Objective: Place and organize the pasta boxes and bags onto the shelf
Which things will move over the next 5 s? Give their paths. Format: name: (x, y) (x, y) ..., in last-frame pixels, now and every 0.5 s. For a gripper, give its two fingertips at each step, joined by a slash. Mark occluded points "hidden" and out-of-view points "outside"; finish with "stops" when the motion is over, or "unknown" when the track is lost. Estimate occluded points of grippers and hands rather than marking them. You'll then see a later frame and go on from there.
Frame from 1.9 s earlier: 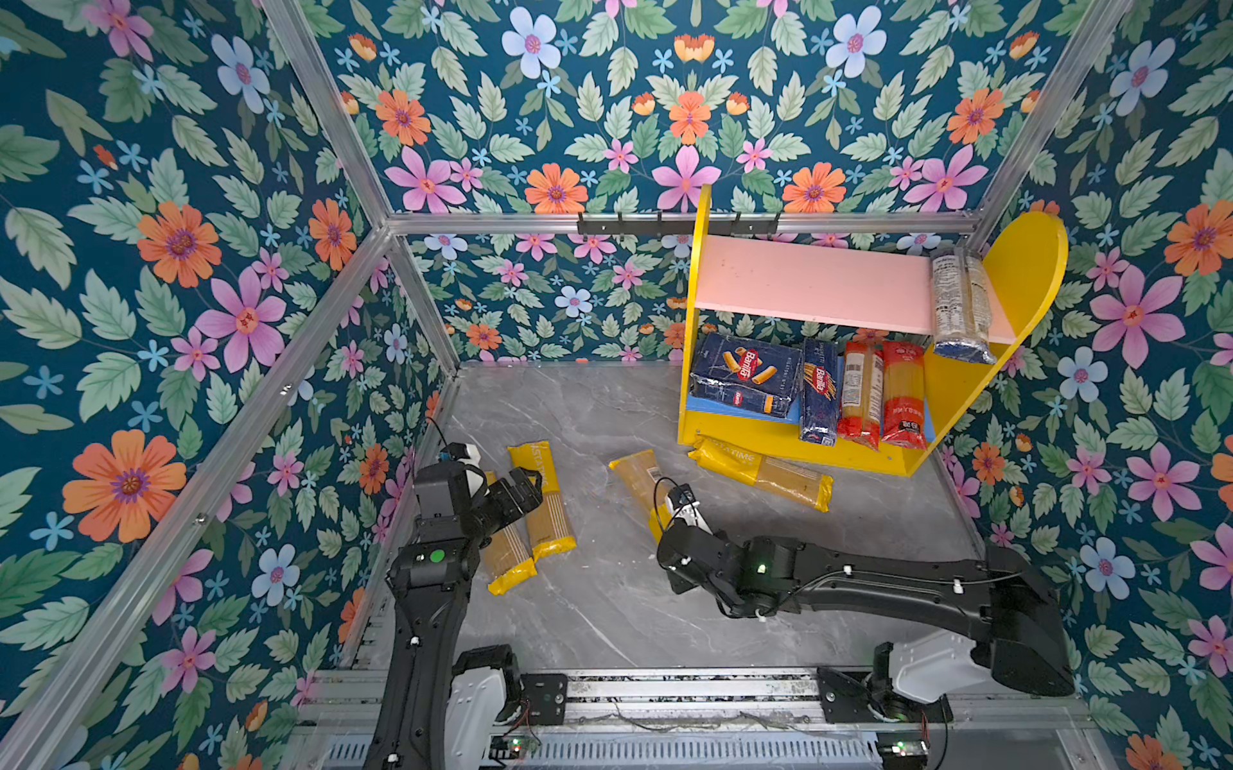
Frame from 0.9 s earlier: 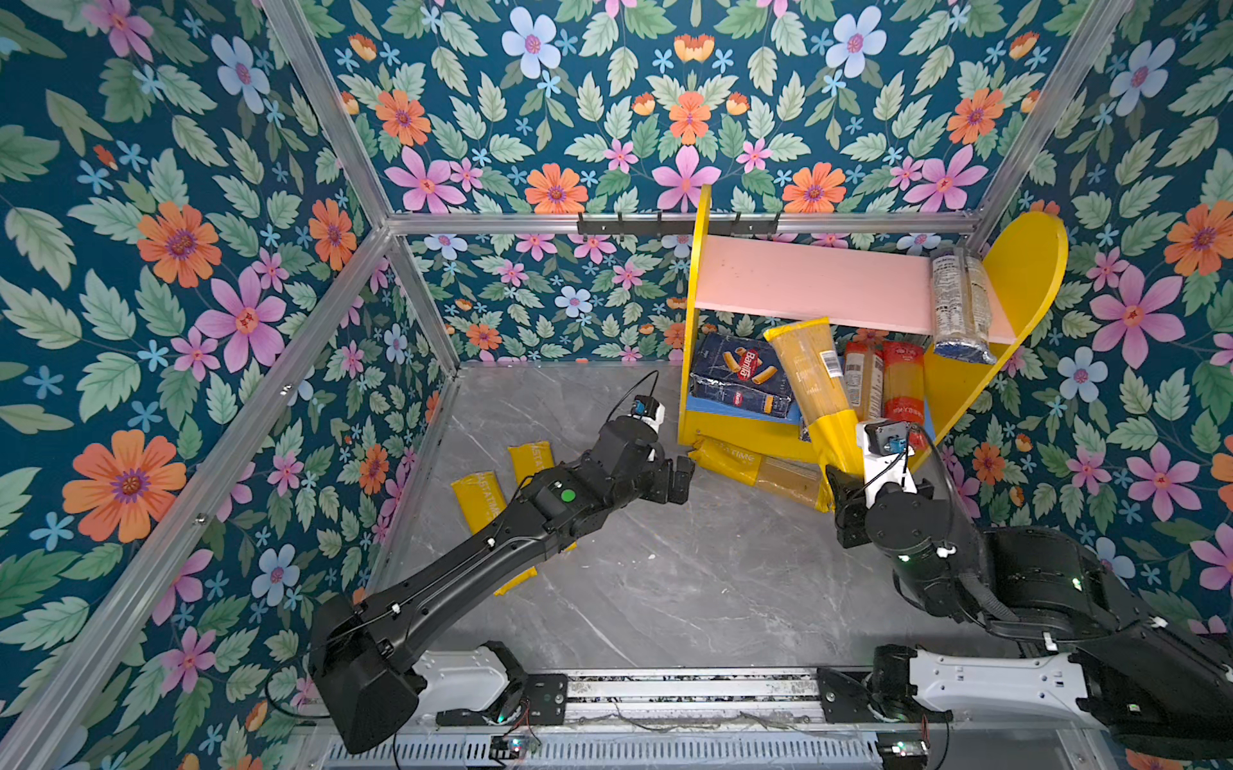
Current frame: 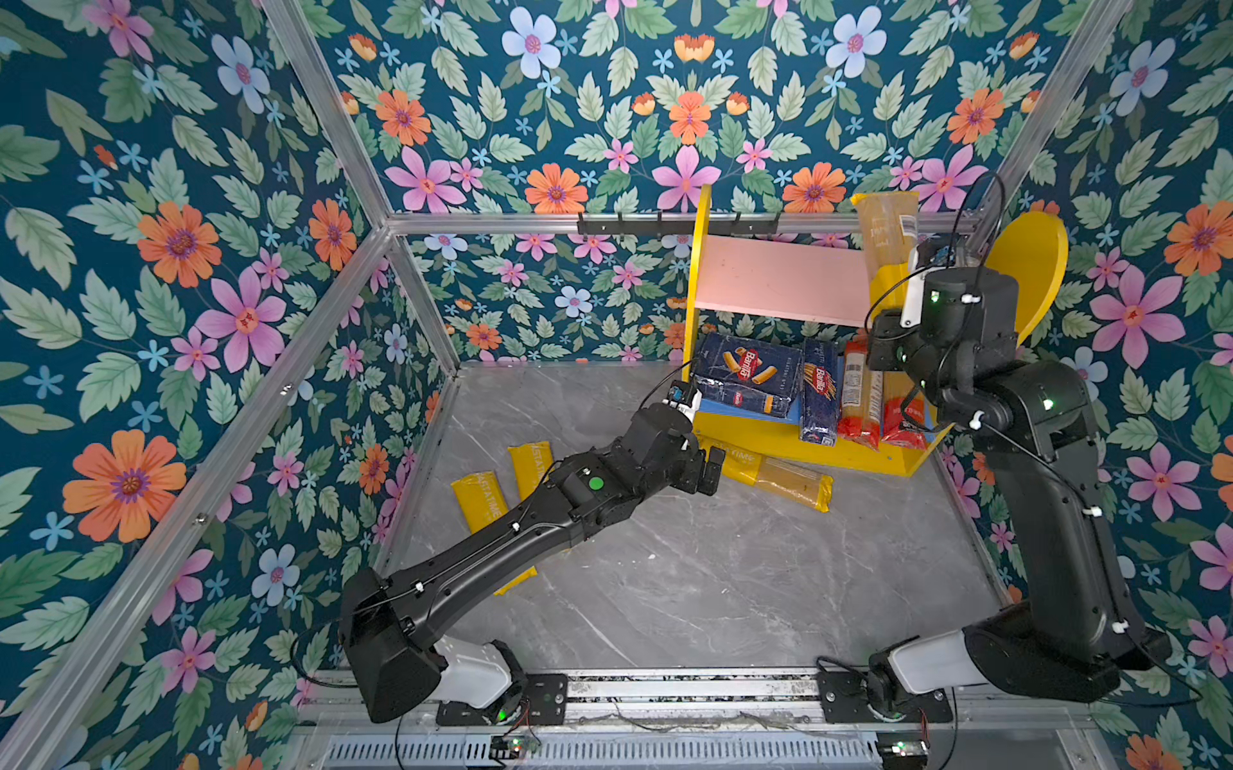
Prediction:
yellow spaghetti bag with barcode: (892, 266) (902, 271) (905, 274) (908, 280) (907, 290) stops
robot's left gripper: (671, 437)/(723, 455) (663, 436)/(716, 453) (656, 438)/(709, 456) (650, 439)/(704, 456) (645, 443)/(698, 460) (619, 459)/(674, 474) (574, 497)/(628, 505) (574, 527)/(625, 531) (598, 516)/(647, 520) (592, 510)/(642, 513) (587, 509)/(638, 513)
robot's right gripper: (884, 319)/(910, 319) (887, 297)/(910, 299) (895, 302)/(918, 305) (900, 302)/(922, 306) (887, 290)/(956, 303) (819, 381)/(885, 377) (759, 503)/(816, 488) (766, 543)/(820, 541) (795, 517)/(843, 537) (789, 485)/(833, 506) (785, 482)/(828, 502)

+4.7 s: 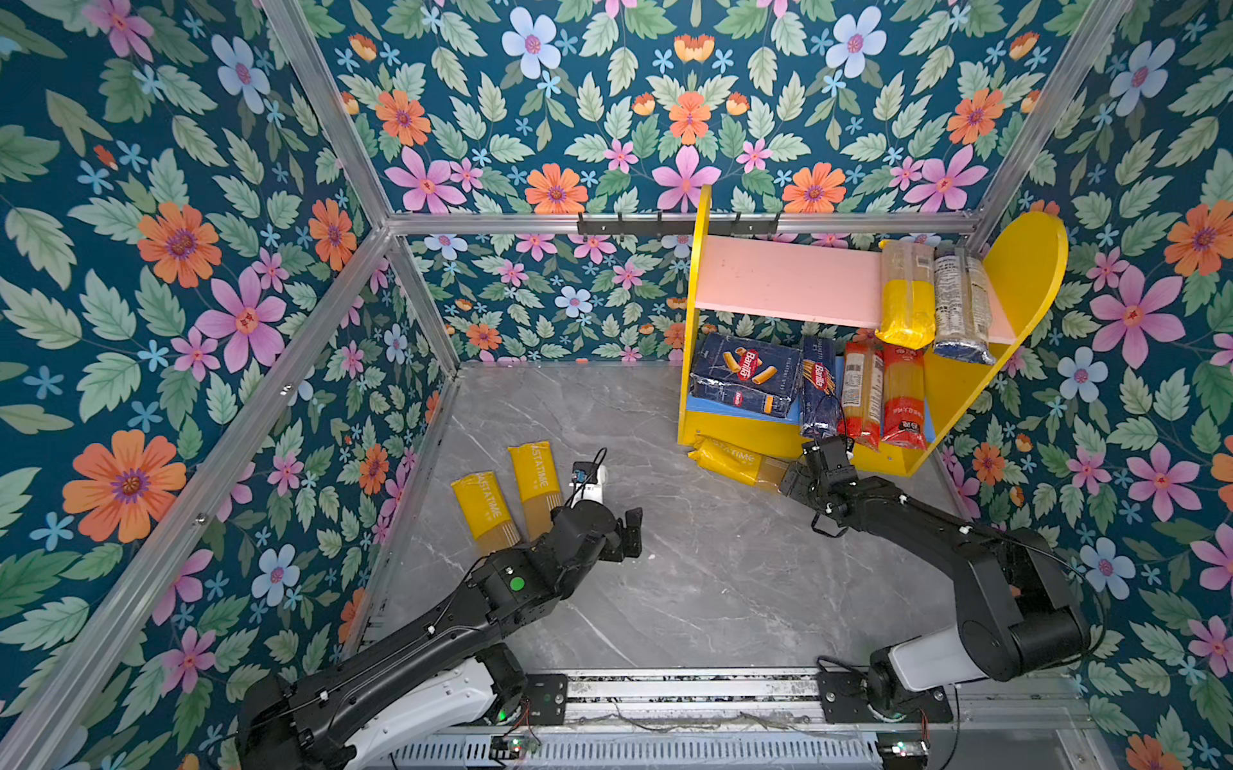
yellow spaghetti bag: (761, 474) (759, 474) (742, 482) (725, 490) (717, 495) (717, 495) (708, 498) (696, 501) (697, 500) (694, 499) (694, 526)
robot's left gripper: (589, 508)/(640, 512) (586, 510)/(637, 514) (578, 514)/(628, 517) (564, 521)/(614, 523) (557, 526)/(608, 527) stops
robot's right gripper: (790, 480)/(834, 501) (780, 486)/(822, 505) (756, 494)/(799, 510) (704, 531)/(751, 537) (731, 516)/(780, 519) (739, 511)/(784, 516) (718, 525)/(761, 529) (689, 551)/(735, 544) (690, 537)/(736, 531) (699, 533)/(711, 532) (698, 551)/(709, 549)

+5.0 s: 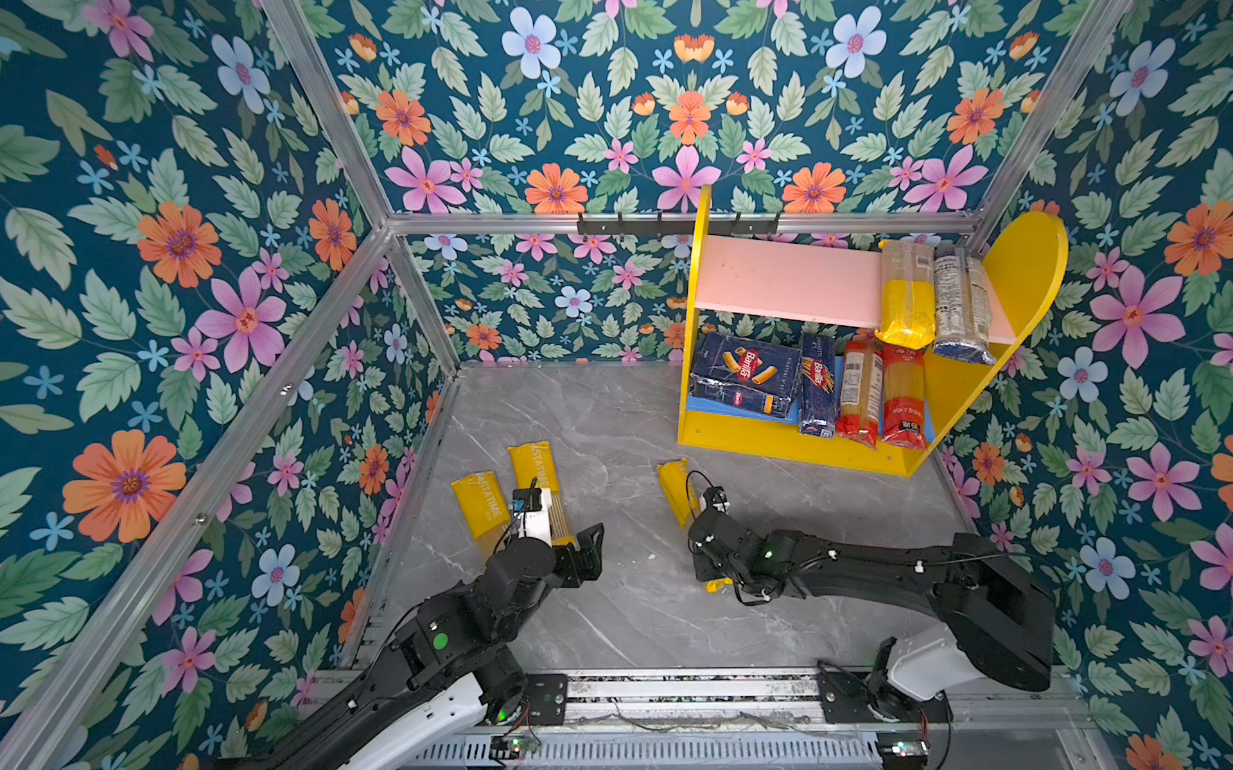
yellow spaghetti bag: (694, 526) (699, 520) (728, 471) (783, 390) (828, 286) (843, 252) (852, 237) (863, 229) (852, 257) (841, 279) (842, 279)
robot's left gripper: (553, 529)/(603, 528) (551, 523)/(601, 523) (566, 498)/(619, 500) (589, 472)/(644, 479) (600, 457)/(655, 467) (598, 458)/(653, 468) (594, 459)/(650, 469) (593, 460)/(649, 470) (589, 464)/(644, 472) (577, 466)/(634, 473) (548, 496)/(604, 494)
robot's right gripper: (698, 551)/(709, 549) (702, 546)/(713, 544) (735, 506)/(745, 505) (787, 436)/(799, 435) (830, 325)/(844, 328) (818, 284)/(834, 285) (839, 264)/(855, 266) (854, 270)/(871, 273) (840, 252)/(885, 261) (807, 298)/(876, 303) (738, 486)/(796, 475)

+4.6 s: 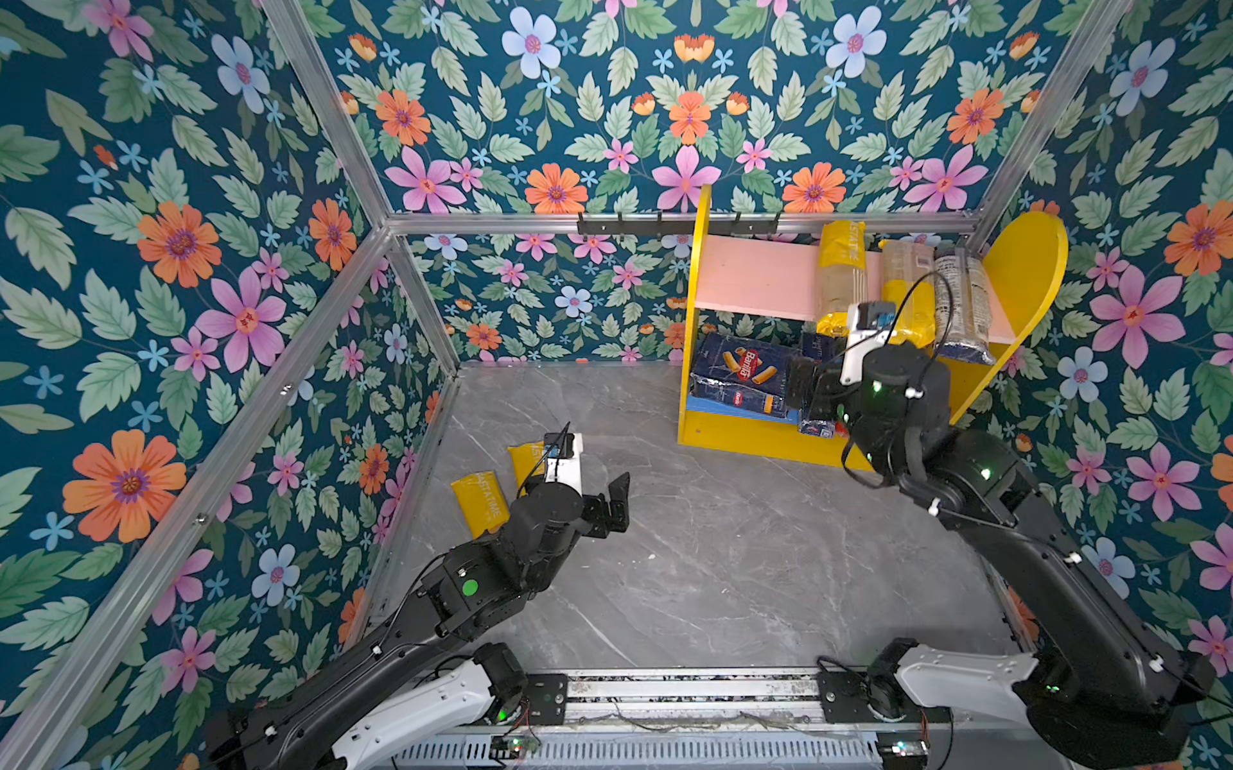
yellow spaghetti bag: (541, 499) (541, 499) (541, 499) (541, 499) (541, 499) (541, 499) (541, 499) (547, 498) (582, 506) (635, 521) (664, 505)
robot's left gripper: (571, 472)/(628, 477) (545, 503)/(601, 499) (545, 521)/(598, 513) (518, 523)/(564, 501) (488, 520)/(533, 490) (453, 528)/(500, 492) (450, 536)/(498, 500) (442, 536)/(491, 500) (452, 541)/(500, 506) (469, 537)/(514, 503) (473, 529)/(518, 497)
robot's right gripper: (788, 360)/(855, 361) (733, 507)/(788, 498) (701, 542)/(755, 531) (686, 542)/(740, 531) (627, 534)/(675, 520) (560, 538)/(605, 520) (539, 538)/(584, 517) (540, 530)/(572, 514) (597, 531)/(609, 526) (645, 555)/(659, 552) (661, 540)/(672, 540)

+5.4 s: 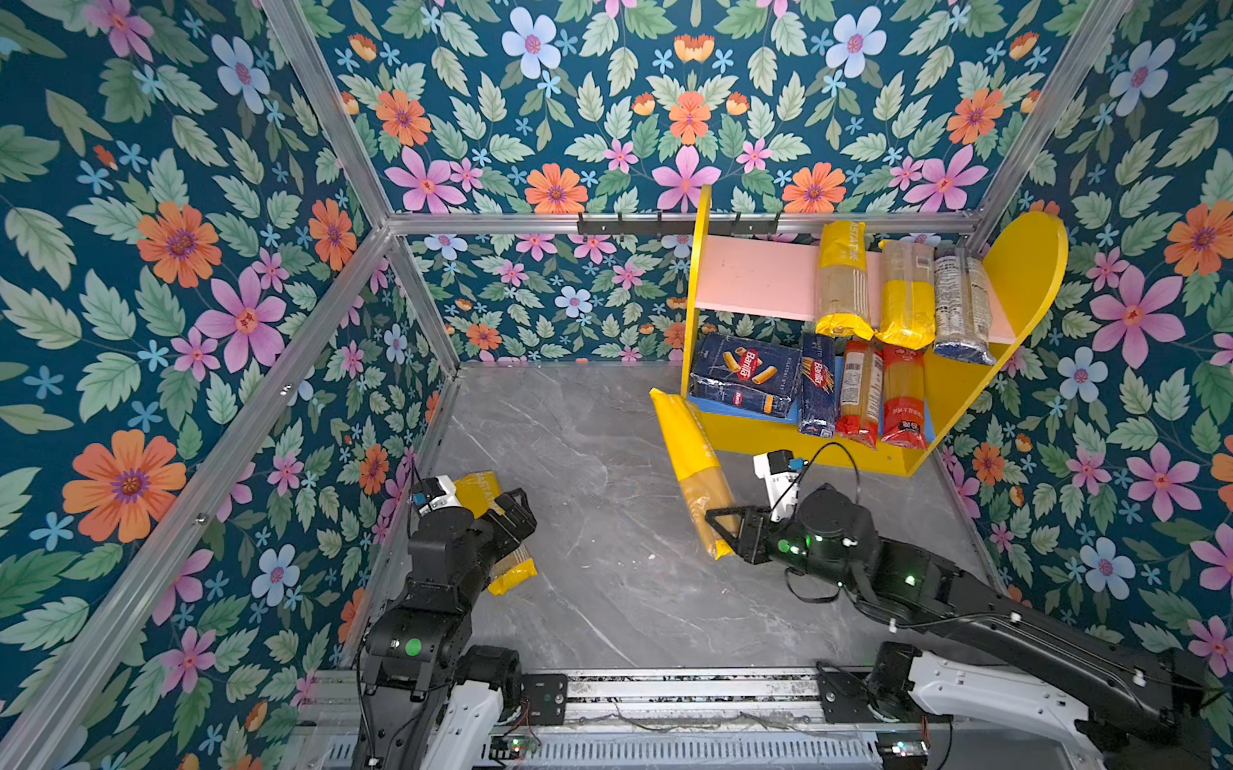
yellow spaghetti bag: (696, 472) (760, 407) (780, 351) (790, 296) (800, 242) (799, 247) (793, 267) stops
robot's left gripper: (479, 524)/(523, 492) (477, 512)/(522, 481) (471, 507)/(517, 476) (465, 506)/(513, 476) (464, 508)/(511, 478) (461, 510)/(509, 479) (457, 512)/(507, 480) (448, 540)/(496, 502) (468, 570)/(507, 527) (464, 586)/(501, 540) (470, 590)/(508, 548)
robot's right gripper: (708, 513)/(718, 513) (768, 470)/(780, 467) (800, 347)/(820, 344) (813, 256)/(832, 260) (786, 265)/(804, 267) (789, 281)/(806, 284) (778, 264)/(830, 276) (754, 304)/(821, 306) (755, 427)/(815, 419) (737, 502)/(790, 492) (735, 518)/(785, 509)

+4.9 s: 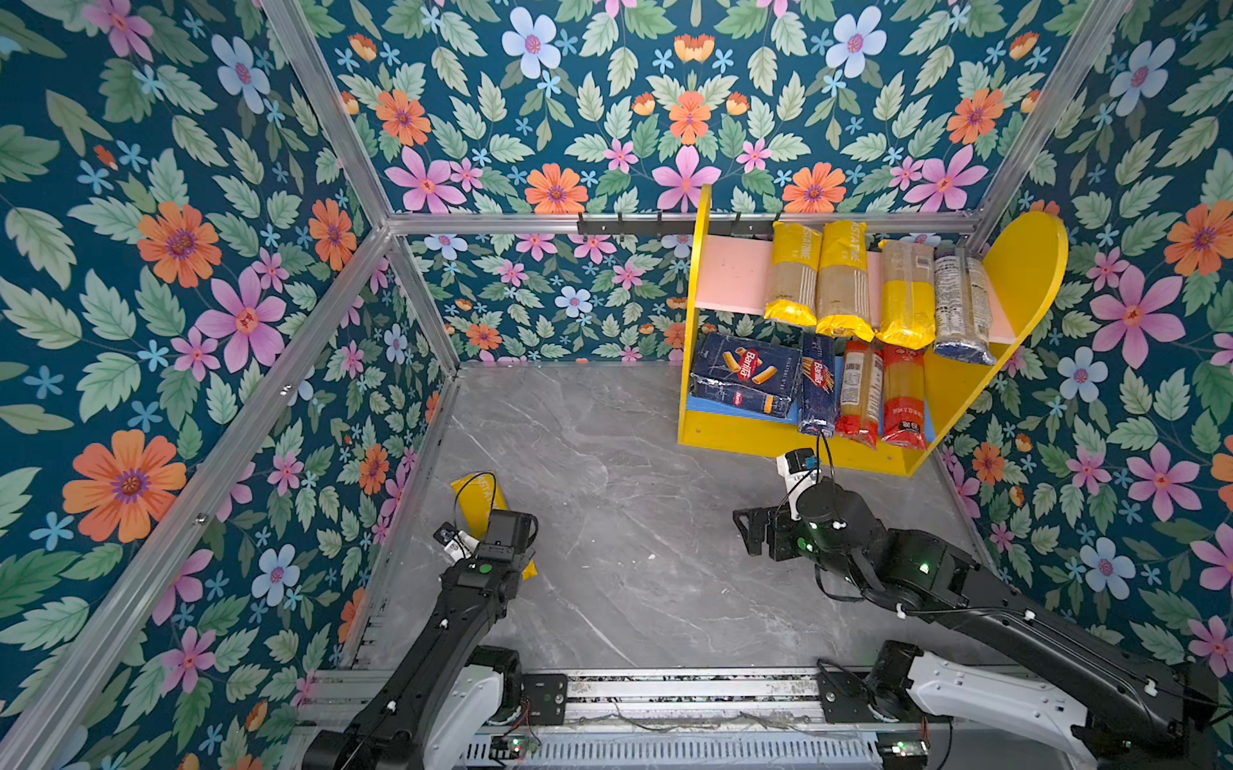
yellow spaghetti bag: (493, 531) (495, 529) (498, 526) (521, 501) (564, 512) (607, 487) (679, 437) (760, 349) (738, 258) (752, 242) (757, 231)
robot's left gripper: (469, 591)/(507, 549) (480, 576)/(519, 541) (493, 562)/(524, 537) (528, 531)/(541, 523) (561, 535)/(575, 530) (598, 515)/(615, 514) (657, 474)/(675, 479) (735, 391)/(755, 399) (710, 303)/(729, 308) (732, 287)/(750, 291) (740, 272)/(758, 276)
robot's right gripper: (735, 516)/(784, 507) (737, 521)/(786, 512) (754, 527)/(803, 519) (770, 548)/(819, 542) (768, 554)/(816, 549) (763, 548)/(812, 547) (762, 535)/(814, 536) (775, 529)/(826, 532) (778, 522)/(831, 521) (777, 513)/(833, 509) (782, 507)/(839, 505)

